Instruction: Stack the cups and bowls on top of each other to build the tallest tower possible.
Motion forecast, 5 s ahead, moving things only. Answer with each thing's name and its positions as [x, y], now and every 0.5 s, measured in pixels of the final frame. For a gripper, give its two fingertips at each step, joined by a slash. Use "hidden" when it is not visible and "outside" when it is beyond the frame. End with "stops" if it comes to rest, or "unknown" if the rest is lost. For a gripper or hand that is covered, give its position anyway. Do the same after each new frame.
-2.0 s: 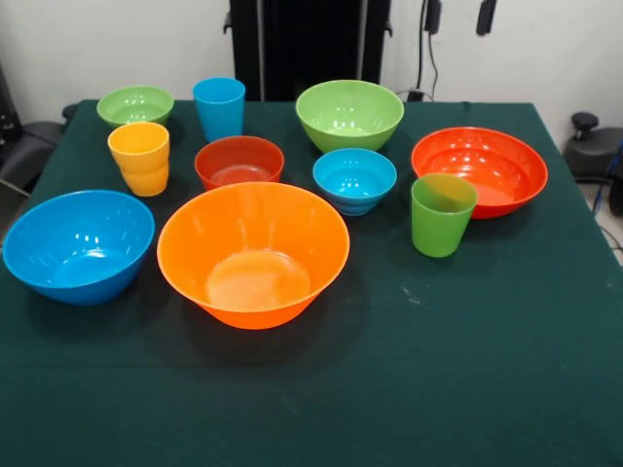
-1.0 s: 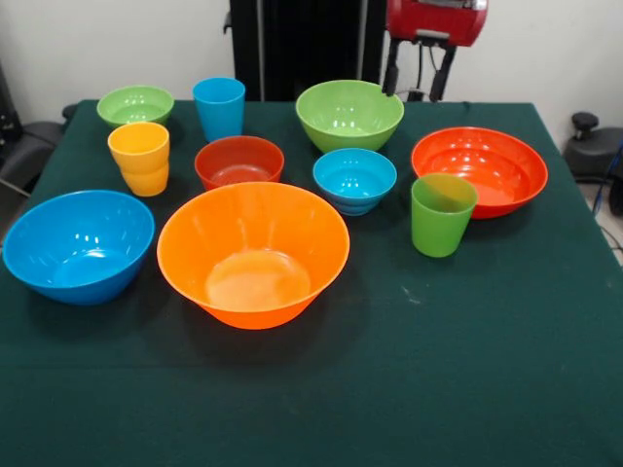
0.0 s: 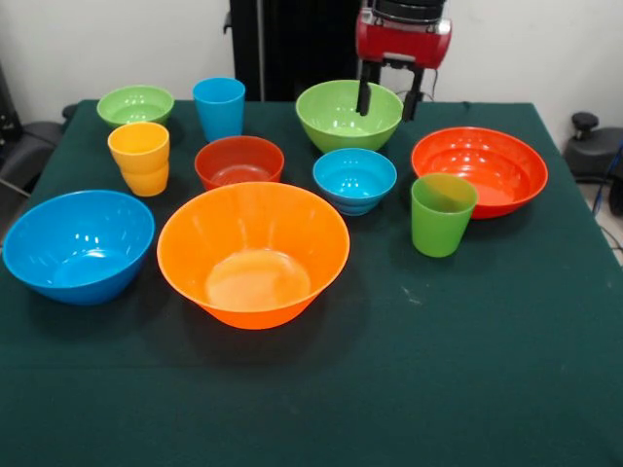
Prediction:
gripper: [405, 120]/[372, 115] [411, 124]/[378, 120] [415, 125]/[382, 121] [411, 126]/[378, 122] [412, 96]/[377, 92] [392, 82]/[357, 78] [386, 98]/[353, 93] [362, 137]/[330, 129] [358, 157]/[325, 148] [354, 164]/[322, 155] [350, 166]/[318, 157]

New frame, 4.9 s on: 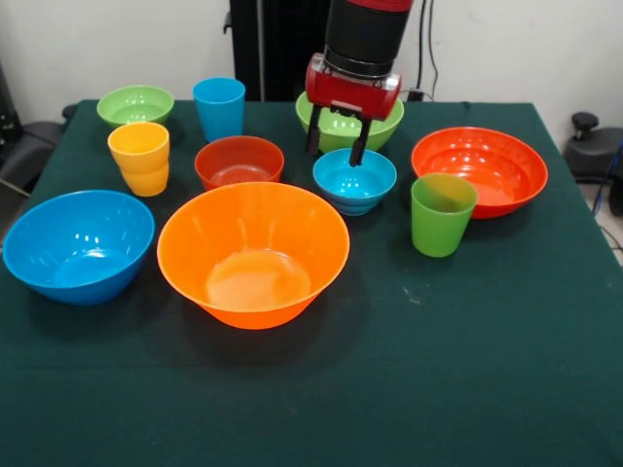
small blue bowl: [354, 182] [354, 182] [354, 182] [354, 182] [357, 180] [359, 179] [365, 180] stops
gripper: [352, 165]/[320, 157] [345, 167]/[313, 158] [343, 169]/[311, 161] [350, 185]/[319, 178] [357, 197]/[327, 190] [360, 198]/[329, 192] [362, 199]/[331, 192] [368, 190]/[336, 184] [366, 183]/[333, 176] stops

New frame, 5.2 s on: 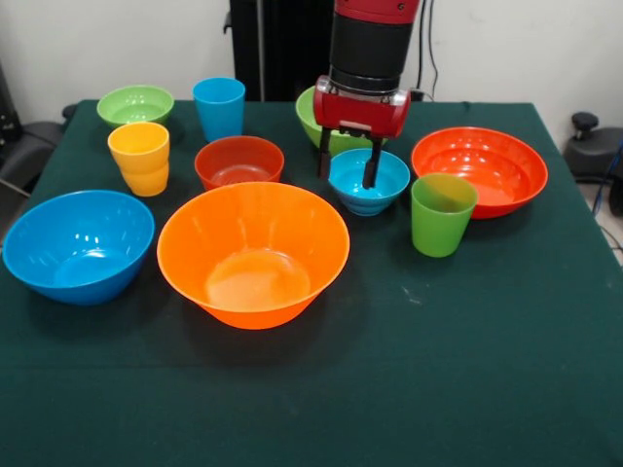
small blue bowl: [368, 182] [368, 182] [369, 173] [370, 167] [371, 165] [374, 165] stops
gripper: [366, 188]/[333, 181] [356, 191]/[324, 184] [347, 197]/[317, 190] [344, 200]/[314, 193] [346, 199]/[316, 192] [349, 199]/[320, 192] [349, 194]/[318, 187] stops

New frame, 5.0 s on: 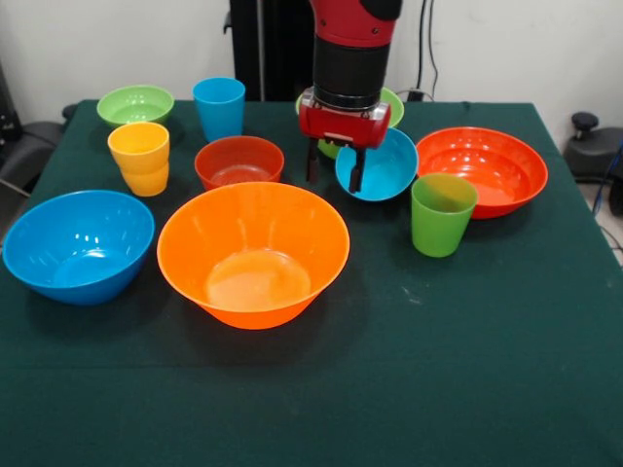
gripper: [352, 192]/[321, 185] [351, 193]/[320, 186] [350, 189]/[319, 182] [352, 169]/[321, 162] [348, 166]/[315, 159] [342, 167]/[310, 160] [337, 167]/[305, 160] [338, 168]/[306, 161] [340, 168]/[307, 162] stops

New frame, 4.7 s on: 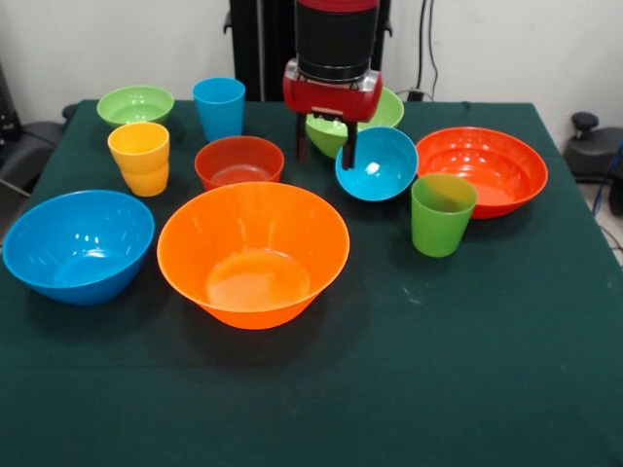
gripper: [345, 169]/[312, 163] [341, 167]/[307, 162] [360, 147]/[323, 143] [411, 142]/[372, 139] [482, 172]/[441, 163] [486, 216]/[446, 203] [444, 227]/[406, 211] [453, 228]/[415, 212] [480, 228]/[442, 213] [520, 222]/[481, 208] [519, 211]/[483, 197]

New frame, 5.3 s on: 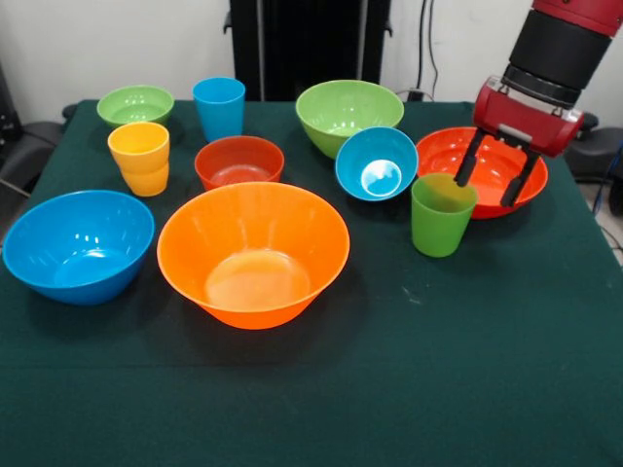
green cup: [444, 215] [444, 215] [444, 215] [445, 215] [451, 213] [457, 211] [455, 211] [447, 214] stops
gripper: [504, 206]/[469, 190] [482, 207]/[449, 190] [451, 223]/[419, 205] [452, 227]/[422, 211] [470, 221]/[439, 205] [488, 213]/[455, 198] [487, 211]/[454, 196] [486, 206]/[454, 191] [472, 198]/[441, 182] [469, 205]/[438, 189] [474, 214]/[444, 198]

